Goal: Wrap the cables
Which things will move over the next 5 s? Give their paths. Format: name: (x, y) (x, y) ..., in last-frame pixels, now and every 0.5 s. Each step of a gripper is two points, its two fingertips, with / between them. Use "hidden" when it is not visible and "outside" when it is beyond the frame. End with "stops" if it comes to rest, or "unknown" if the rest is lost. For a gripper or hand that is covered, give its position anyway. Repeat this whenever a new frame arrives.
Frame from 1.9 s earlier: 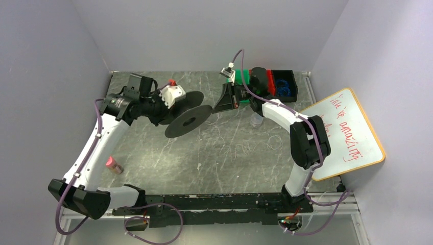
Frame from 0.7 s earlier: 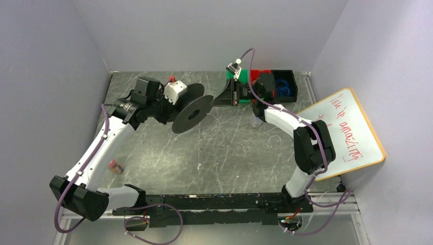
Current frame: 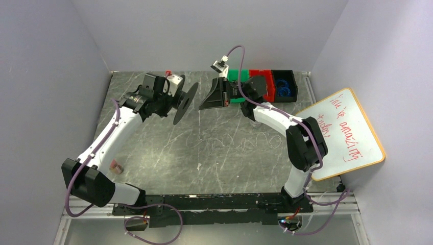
black spool: (181, 101) (183, 90) (184, 84) (184, 82) (184, 91) (184, 104) (180, 107) (178, 103) (179, 96) (176, 85) (172, 77)
thin white cable: (233, 140) (232, 142) (231, 143) (230, 143) (239, 135) (247, 122) (243, 114) (229, 129) (220, 141) stops
robot's left gripper: (165, 109)/(166, 109) (168, 101)/(168, 101) (168, 97)/(168, 97) (168, 94)/(168, 94) (169, 95)/(169, 95) (167, 112)/(167, 112) (161, 113)/(161, 113) (164, 111)/(164, 111) (171, 108)/(171, 108) (167, 99)/(167, 99) (162, 92)/(162, 92)
robot's right gripper: (199, 108)/(199, 108) (198, 122)/(199, 119) (203, 142)/(205, 134) (198, 140)/(202, 134) (200, 136)/(200, 136) (233, 95)/(233, 95) (234, 79)/(234, 79) (204, 105)/(204, 105) (186, 141)/(186, 141) (183, 147)/(183, 147) (193, 135)/(193, 135)

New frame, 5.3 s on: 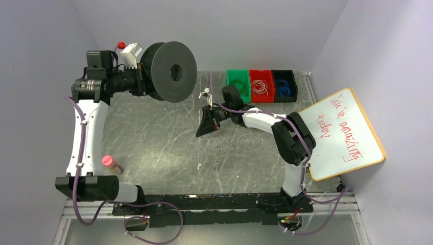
black spool: (169, 72) (171, 72) (172, 72) (172, 72) (173, 75) (174, 82) (176, 103) (178, 109) (180, 110) (181, 107) (180, 90)
thin white cable: (220, 139) (217, 137) (215, 138) (216, 136) (220, 133) (238, 125) (243, 118) (235, 118) (216, 135) (214, 141) (214, 141)
robot's left gripper: (160, 89)/(161, 89) (162, 89)/(162, 89) (163, 89)/(163, 90) (163, 90)/(163, 90) (164, 90)/(164, 90) (164, 97)/(164, 97) (162, 118)/(162, 118) (164, 118)/(164, 118) (169, 117)/(169, 117) (174, 114)/(174, 114) (170, 102)/(170, 102)
robot's right gripper: (196, 136)/(196, 136) (197, 133)/(197, 133) (202, 128)/(203, 125) (196, 136)/(197, 129) (189, 139)/(192, 136) (216, 110)/(216, 110) (236, 92)/(236, 92) (227, 84)/(227, 84) (195, 114)/(195, 114) (183, 137)/(183, 137) (184, 140)/(184, 140)

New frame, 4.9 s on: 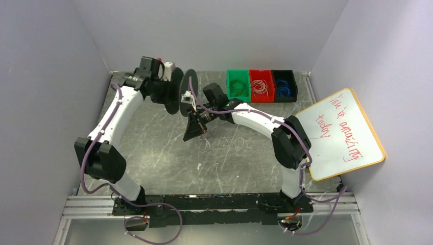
black spool: (181, 92) (173, 75) (169, 65) (166, 58) (166, 58) (168, 58) (169, 58) (170, 68) (170, 80) (174, 100) (176, 110)
thin white cable: (214, 141) (213, 139) (212, 136) (211, 133) (209, 132) (208, 131) (207, 131) (216, 121) (229, 107) (240, 92) (243, 84)
robot's left gripper: (171, 103)/(172, 103) (165, 91)/(165, 91) (160, 80)/(161, 80) (159, 78)/(159, 78) (160, 79)/(160, 79) (162, 79)/(162, 79) (163, 79)/(163, 79) (163, 80)/(164, 80) (159, 93)/(159, 93) (158, 112)/(158, 112) (159, 115)/(159, 115)
robot's right gripper: (183, 140)/(183, 140) (189, 139)/(189, 139) (199, 131)/(199, 131) (202, 128)/(202, 127) (206, 133)/(207, 124) (202, 130)/(205, 116) (195, 126)/(200, 113) (198, 120)/(198, 120) (235, 86)/(235, 86) (250, 68)/(250, 68) (254, 64)/(254, 64)

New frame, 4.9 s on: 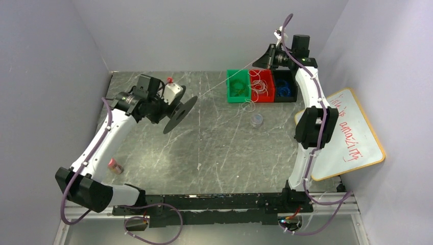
black spool: (176, 110) (177, 108) (178, 107) (177, 95) (179, 82) (165, 66) (172, 81) (187, 114) (190, 112) (191, 107) (192, 105)
thin white cable: (244, 84) (235, 86) (218, 104) (199, 132) (194, 142) (196, 138) (212, 123) (217, 124) (220, 122) (223, 118) (223, 120)
robot's left gripper: (159, 116)/(159, 116) (161, 113)/(161, 113) (163, 111)/(163, 111) (166, 105)/(167, 105) (171, 94)/(171, 94) (155, 82)/(155, 82) (161, 98)/(161, 98) (171, 123)/(171, 123) (173, 119)/(173, 119) (173, 111)/(173, 111) (173, 109)/(173, 110)
robot's right gripper: (253, 64)/(253, 64) (242, 62)/(242, 62) (215, 77)/(215, 77) (189, 126)/(189, 126) (183, 139)/(183, 139) (191, 138)/(191, 138) (210, 113)/(210, 113) (218, 106)/(218, 106) (220, 104)/(220, 104) (218, 105)/(218, 105) (211, 110)/(211, 110)

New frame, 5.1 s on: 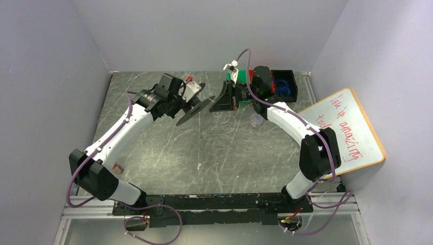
black spool: (192, 105) (190, 105) (184, 108) (178, 98) (173, 84) (160, 65) (155, 59) (160, 63) (168, 90) (179, 109) (184, 103)
thin white cable: (223, 120) (221, 123) (214, 129) (197, 140) (198, 142) (200, 154) (203, 138) (207, 121) (220, 111) (224, 113) (216, 118)
robot's left gripper: (173, 108)/(173, 108) (174, 109)/(174, 109) (170, 117)/(170, 117) (166, 110)/(166, 110) (163, 100)/(163, 100) (154, 84)/(154, 84) (149, 79)/(149, 79) (153, 83)/(154, 83) (157, 104)/(157, 104) (162, 115)/(162, 115) (169, 110)/(169, 110)
robot's right gripper: (209, 111)/(209, 111) (196, 114)/(196, 114) (185, 123)/(185, 123) (180, 139)/(180, 139) (180, 146)/(180, 146) (183, 150)/(183, 149) (198, 138)/(198, 138) (205, 125)/(205, 125) (216, 105)/(216, 105) (218, 100)/(218, 100) (211, 106)/(211, 106)

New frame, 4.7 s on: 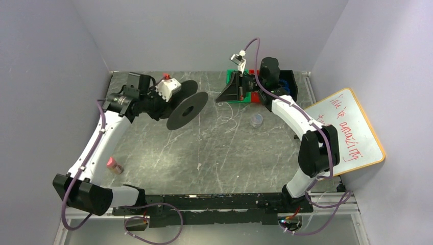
black spool: (183, 106) (184, 101) (184, 94) (180, 90) (181, 92) (183, 90) (177, 88) (164, 83) (153, 71) (154, 66) (164, 79)
thin white cable: (224, 113) (211, 122) (200, 129) (196, 128) (192, 127) (192, 124) (189, 126) (187, 129) (191, 129) (198, 123) (210, 112)
robot's left gripper: (166, 112)/(166, 112) (170, 110)/(171, 110) (168, 103)/(168, 103) (166, 101)/(166, 101) (168, 106)/(168, 106) (172, 103)/(172, 103) (171, 105)/(171, 105) (160, 102)/(160, 102) (151, 87)/(151, 87) (152, 87)/(152, 87) (156, 91)/(156, 91)
robot's right gripper: (216, 100)/(216, 100) (205, 111)/(205, 111) (198, 122)/(198, 122) (193, 127)/(193, 127) (192, 129)/(192, 129) (192, 126)/(192, 126) (192, 127)/(192, 127) (185, 141)/(185, 141) (192, 142)/(192, 142) (199, 135)/(199, 135) (209, 117)/(209, 117)

